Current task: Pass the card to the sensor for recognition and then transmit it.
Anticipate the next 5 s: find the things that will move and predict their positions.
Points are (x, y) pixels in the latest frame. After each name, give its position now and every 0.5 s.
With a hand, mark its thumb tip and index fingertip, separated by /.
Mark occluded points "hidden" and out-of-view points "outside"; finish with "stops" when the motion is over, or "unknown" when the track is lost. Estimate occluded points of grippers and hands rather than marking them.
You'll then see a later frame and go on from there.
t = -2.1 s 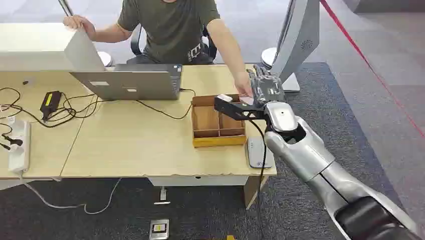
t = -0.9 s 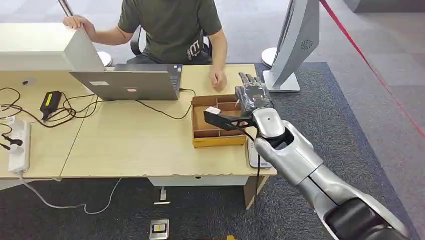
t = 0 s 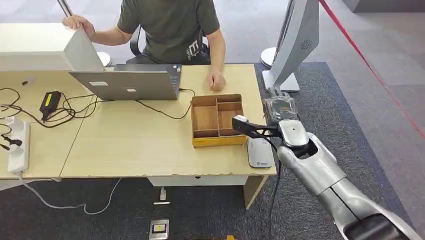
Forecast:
robot hand: (265, 109)/(270, 89) (264, 118)/(267, 99) (262, 126)/(264, 107) (265, 131)/(267, 115) (268, 137)/(270, 122) (273, 139)/(277, 124) (273, 124)/(276, 105) (245, 94)/(247, 72) (235, 86)/(237, 64) (230, 85)/(233, 64) (230, 85)/(233, 64)
human hand on the right: (210, 86)/(213, 89) (210, 86)/(213, 89) (210, 86)/(213, 89) (210, 86)/(213, 90) (210, 86)/(213, 90) (210, 86)/(213, 90) (209, 86)/(213, 90) (209, 85)/(212, 89) (215, 84)/(220, 85) (222, 82)/(229, 80) (226, 81)/(233, 78)

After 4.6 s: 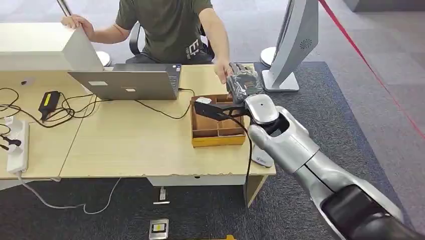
white card: hidden hidden hidden (211, 64) (211, 71) (211, 78) stops
robot hand: (229, 85)/(232, 64) (231, 85)/(233, 64) (232, 85)/(235, 64) (232, 82)/(228, 64) (238, 104)/(234, 78) (245, 133)/(244, 95) (297, 163)/(302, 108) (280, 167)/(294, 109) (232, 159)/(239, 118) (227, 157)/(233, 116) (222, 156)/(227, 114)
human hand on the right: (223, 82)/(230, 79) (227, 81)/(233, 77) (231, 80)/(236, 76) (213, 64)/(218, 66) (206, 67)/(211, 70) (202, 74)/(207, 76) (201, 75)/(205, 80) stops

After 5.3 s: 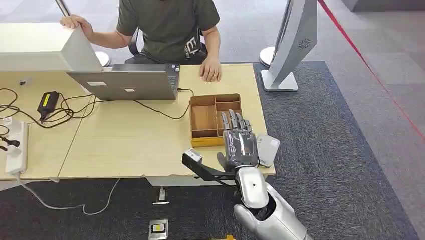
robot hand: (219, 154)/(223, 113) (217, 151)/(223, 111) (220, 153)/(224, 116) (221, 152)/(223, 117) (222, 149)/(222, 117) (224, 150)/(224, 118) (226, 150)/(225, 120) stops

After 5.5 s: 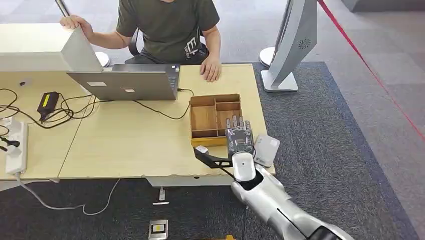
wooden organizer box: (218, 120) (218, 120) (218, 120) (218, 121) (218, 126) stops
small brown card: hidden hidden hidden hidden hidden hidden hidden (224, 111) (220, 105) (209, 89) (205, 84)
robot hand: (228, 146)/(228, 119) (230, 144)/(229, 118) (232, 143)/(231, 118) (230, 141)/(232, 118) (225, 140)/(238, 119) (225, 141)/(237, 120) (225, 135)/(237, 114) (225, 103)/(231, 81) (219, 90)/(223, 67) (207, 77)/(211, 50) (204, 74)/(206, 50)
human hand on the right: (201, 73)/(205, 80) (201, 73)/(205, 80) (201, 73)/(205, 80) (201, 73)/(205, 80) (201, 73)/(205, 80) (201, 73)/(205, 80) (201, 73)/(204, 80) (201, 73)/(204, 80) (200, 61)/(204, 66) (200, 65)/(207, 71) (201, 69)/(207, 74)

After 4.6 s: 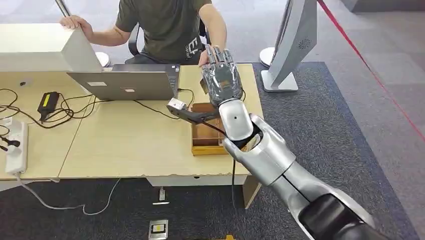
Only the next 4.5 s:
small brown card: (207, 85) (204, 83) (202, 82) (200, 80) (197, 77) stops
robot hand: (205, 74)/(208, 46) (204, 74)/(206, 51) (202, 74)/(204, 56) (221, 82)/(228, 66) (270, 103)/(290, 82) (317, 147)/(339, 127) (362, 207)/(378, 191) outside outside outside
human hand on the right: (200, 67)/(207, 73) (201, 69)/(207, 74) (202, 71)/(208, 76) (201, 72)/(206, 76) (197, 70)/(202, 75) (194, 71)/(198, 76) (191, 73)/(196, 79) (190, 73)/(195, 80) (191, 72)/(195, 78) (192, 71)/(196, 77)

